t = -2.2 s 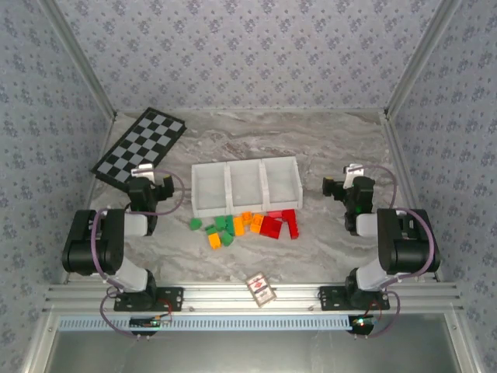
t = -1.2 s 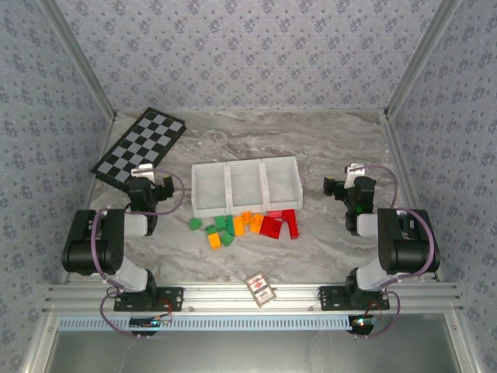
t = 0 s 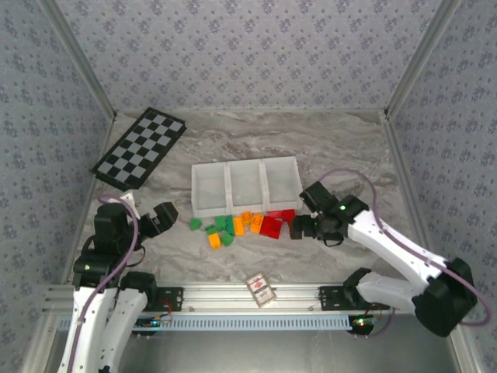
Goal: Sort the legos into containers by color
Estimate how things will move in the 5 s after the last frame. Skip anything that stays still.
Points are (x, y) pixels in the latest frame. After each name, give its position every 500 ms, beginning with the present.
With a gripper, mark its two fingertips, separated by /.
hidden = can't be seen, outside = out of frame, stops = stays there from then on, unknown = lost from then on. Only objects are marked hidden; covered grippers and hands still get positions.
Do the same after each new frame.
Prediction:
long red brick: (293, 228) (293, 229) (293, 229) (289, 220) (285, 198) (282, 181) (280, 187) (285, 188) stops
robot's right gripper: (297, 233)/(323, 234) (285, 226)/(304, 224) (288, 233)/(300, 230) (291, 229)/(297, 227) (282, 182)/(287, 181) (279, 182)/(284, 181) (274, 182)/(286, 179) (288, 192)/(306, 190) (290, 217)/(306, 217) (286, 210)/(301, 210) (281, 211)/(296, 211)

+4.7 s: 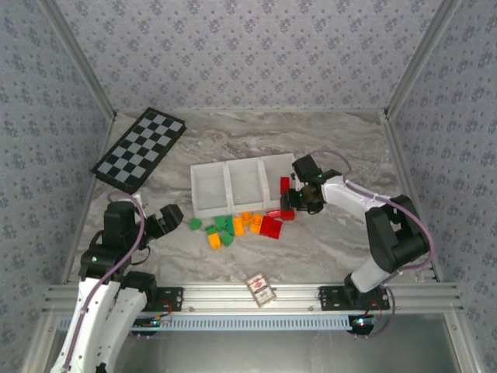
square red brick: (287, 214) (289, 214) (297, 217) (298, 217) (299, 217) (297, 204) (283, 171) (277, 175) stops
robot's right gripper: (285, 207)/(301, 207) (282, 212)/(298, 212) (292, 214)/(305, 214) (291, 213)/(307, 212) (293, 216)/(305, 215) (292, 204)/(303, 203) (276, 172)/(286, 170) (273, 170)/(284, 169) (271, 170)/(286, 168) (278, 185)/(298, 185) (284, 215)/(304, 216)

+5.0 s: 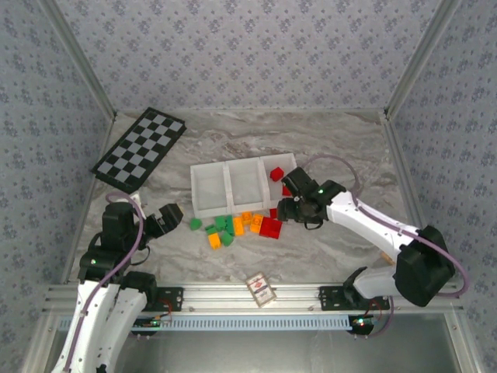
small red brick: (276, 213) (276, 213) (276, 213) (278, 213) (280, 213) (282, 205) (281, 186) (280, 167) (279, 169) (277, 177) (276, 184)
robot's right gripper: (284, 215)/(304, 216) (271, 212)/(291, 213) (267, 212)/(287, 212) (270, 211)/(290, 210) (271, 210)/(288, 209) (278, 213)/(292, 211) (282, 192)/(295, 191) (274, 158)/(285, 159) (271, 169)/(285, 170) (270, 169)/(286, 170) (274, 234)/(286, 217)

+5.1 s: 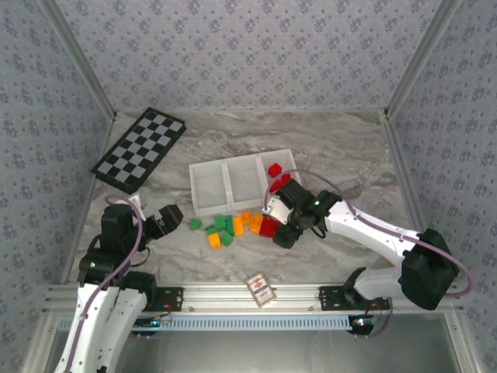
long red brick: (275, 229) hidden hidden hidden hidden hidden (279, 159) (280, 160) (274, 179) hidden (274, 179)
robot's right gripper: (279, 239)/(289, 219) (278, 242)/(283, 218) (272, 236)/(276, 213) (273, 237)/(277, 217) (274, 235)/(277, 220) (278, 211)/(286, 197) (272, 160)/(284, 152) (271, 163)/(286, 158) (272, 165)/(291, 162) (268, 220)/(283, 201) (267, 241)/(275, 216)

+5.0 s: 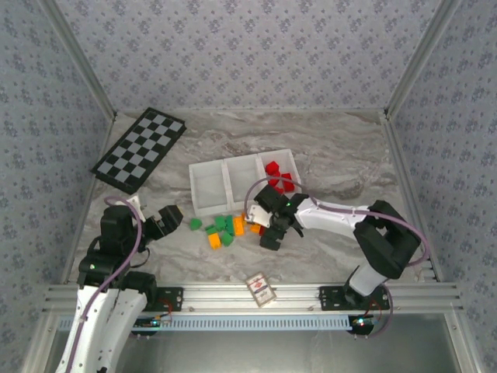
long red brick: (266, 227) (266, 227) (266, 227) hidden hidden hidden hidden hidden (281, 169) stops
robot's right gripper: (267, 241)/(275, 216) (267, 240)/(272, 215) (267, 240)/(271, 219) (266, 236)/(271, 216) (262, 229)/(268, 210) (265, 226)/(271, 212) (271, 201)/(281, 189) (272, 158)/(286, 151) (272, 161)/(293, 156) (270, 176)/(294, 178) (251, 201)/(275, 209)

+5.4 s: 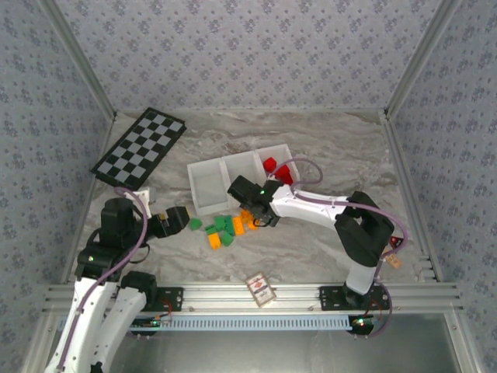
stepped orange brick: (256, 221) (256, 221) (256, 221) (256, 221) (256, 221) (256, 221) (257, 223) (264, 228) (268, 232) (264, 215) (257, 190)
small orange brick: (245, 215) (245, 215) (245, 216) (245, 217) (245, 218) (245, 218) (245, 219) (246, 223) stops
robot's right gripper: (253, 204)/(271, 215) (253, 205)/(269, 215) (255, 208)/(270, 217) (254, 209)/(267, 217) (254, 210)/(265, 216) (254, 210)/(264, 216) (257, 215)/(267, 220) (266, 220)/(276, 223) (264, 225)/(276, 227) (263, 223)/(272, 223) (242, 158)/(251, 157)

